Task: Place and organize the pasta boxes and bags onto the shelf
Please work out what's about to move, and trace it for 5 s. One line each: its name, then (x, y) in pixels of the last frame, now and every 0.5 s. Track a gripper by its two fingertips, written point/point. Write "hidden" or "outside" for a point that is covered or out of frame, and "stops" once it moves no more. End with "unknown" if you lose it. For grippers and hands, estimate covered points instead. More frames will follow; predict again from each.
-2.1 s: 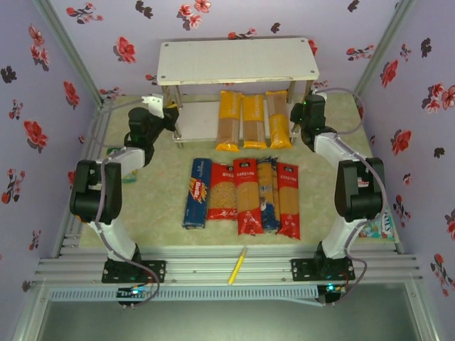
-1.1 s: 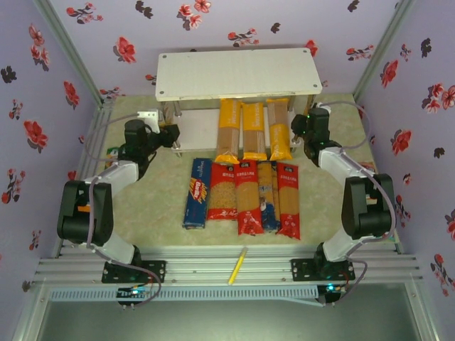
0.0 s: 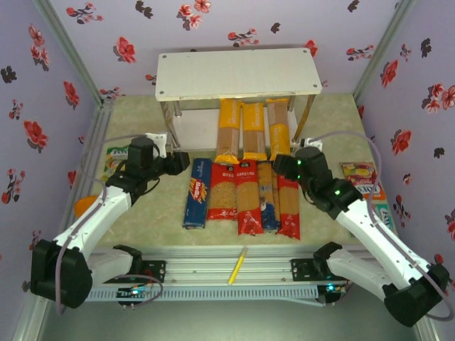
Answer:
red spaghetti bag: (247, 196) (247, 196) (247, 196) (247, 196) (247, 198) (246, 203) (230, 191) (207, 162) (200, 141) (199, 130) (195, 129)
robot's left gripper: (177, 156)/(187, 155) (177, 176)/(188, 172) (171, 174)/(183, 168) (168, 171)/(181, 165) (169, 170)/(180, 164) (167, 163)/(177, 156) (160, 153)/(171, 146) (157, 146)/(168, 140) (152, 147)/(163, 141) stops
robot's right gripper: (281, 158)/(301, 162) (251, 196)/(271, 197) (238, 203)/(261, 204) (236, 207)/(258, 208) (245, 207)/(249, 207) (249, 220)/(253, 220) (233, 205)/(238, 205) (192, 163)/(196, 163) (199, 153)/(203, 154) (195, 139)/(200, 139) (192, 138)/(196, 138)

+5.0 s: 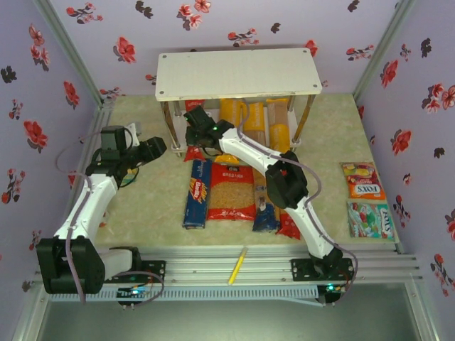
robot's left gripper: (152, 150)/(164, 144) (152, 151)/(164, 144) (152, 152)/(163, 146) (151, 152)/(163, 146) (153, 160)/(165, 155) (158, 165)/(171, 161) (160, 162)/(173, 158) (161, 162)/(174, 157) stops
robot's right gripper: (192, 138)/(196, 138) (188, 134)/(198, 136) (182, 133)/(197, 136) (186, 135)/(202, 139) (218, 149)/(237, 149) (275, 203)/(297, 207) (284, 213)/(305, 220) (280, 211)/(300, 219) (290, 206)/(309, 217) (283, 203)/(302, 214) (282, 208)/(302, 219)

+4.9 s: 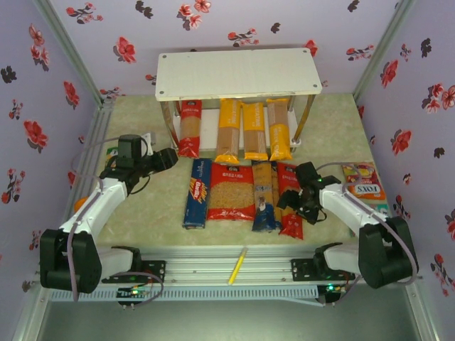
red spaghetti bag: (290, 200) (292, 200) (308, 205) (306, 183) (253, 161) (227, 133) (217, 131) (212, 129) stops
robot's left gripper: (163, 160)/(175, 155) (163, 159)/(175, 155) (163, 157)/(175, 152) (163, 149)/(175, 145) (161, 149)/(173, 144) (158, 148)/(171, 144) (156, 148)/(169, 143) (154, 149)/(167, 144) (153, 149)/(166, 144) stops
robot's right gripper: (283, 208)/(302, 218) (287, 211)/(295, 215) (300, 216)/(307, 220) (301, 197)/(308, 200) (250, 174)/(256, 176) (221, 143)/(227, 145) (212, 141)/(218, 143) (208, 138)/(213, 140) (205, 136)/(214, 139) (205, 128)/(218, 132) (216, 128)/(228, 132)

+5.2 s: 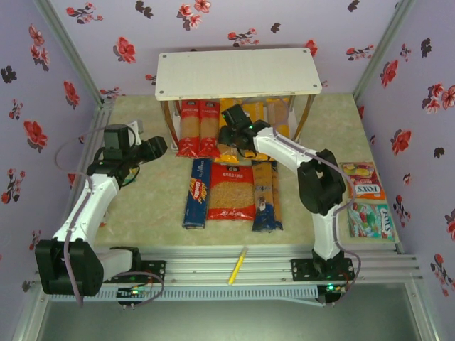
robot's right gripper: (224, 138)/(236, 141) (224, 145)/(239, 149) (224, 147)/(239, 151) (224, 148)/(239, 150) (231, 147)/(247, 149) (225, 135)/(235, 136) (207, 134)/(207, 134) (204, 138)/(205, 138) (209, 138)/(210, 138) (208, 137)/(209, 137) (201, 135)/(211, 135)

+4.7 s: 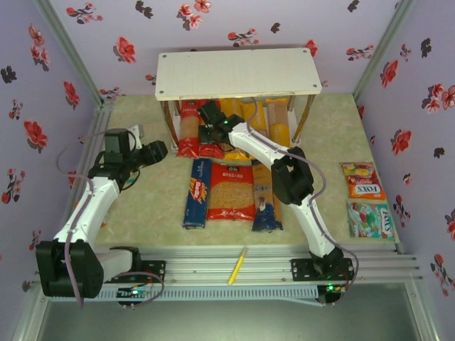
blue and clear spaghetti bag: (265, 195) (265, 195) (265, 195) (265, 195) (265, 195) (265, 195) (265, 195) (267, 198) (288, 190) (292, 154) (291, 111)
robot's left gripper: (151, 152)/(164, 147) (148, 154)/(163, 150) (167, 177)/(189, 175) (174, 201)/(197, 200) (176, 205)/(200, 203) (178, 203)/(201, 201) (180, 199)/(203, 197) (183, 188)/(206, 185) (187, 175)/(210, 172) (185, 167)/(207, 165) (180, 164)/(202, 160)
robot's right gripper: (206, 137)/(208, 137) (203, 132)/(216, 131) (237, 139)/(256, 137) (261, 164)/(283, 162) (263, 199)/(284, 197) (255, 206)/(274, 205) (258, 208)/(271, 207) (262, 211)/(271, 212) (279, 215)/(288, 216) (303, 144)/(313, 143) (302, 72)/(313, 71)

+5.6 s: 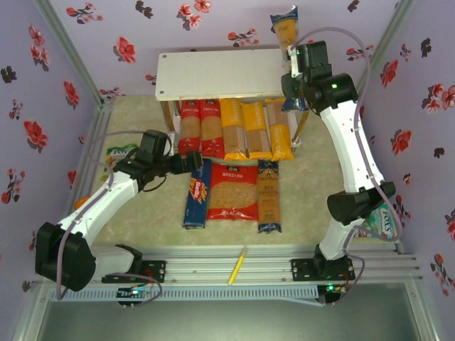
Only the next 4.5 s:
robot's left gripper: (176, 164)/(198, 160) (177, 164)/(199, 160) (176, 165)/(198, 160) (175, 163)/(197, 159) (171, 169)/(193, 164) (172, 189)/(195, 187) (178, 200)/(201, 199) (184, 200)/(207, 201) (186, 197)/(209, 197) (185, 201)/(209, 201)
robot's right gripper: (288, 83)/(298, 81) (286, 81)/(299, 79) (284, 72)/(300, 70) (280, 68)/(305, 68) (289, 56)/(318, 58) (291, 145)/(315, 144) (277, 192)/(300, 193) (274, 193)/(298, 195) (270, 193)/(293, 195) (269, 192)/(293, 195)

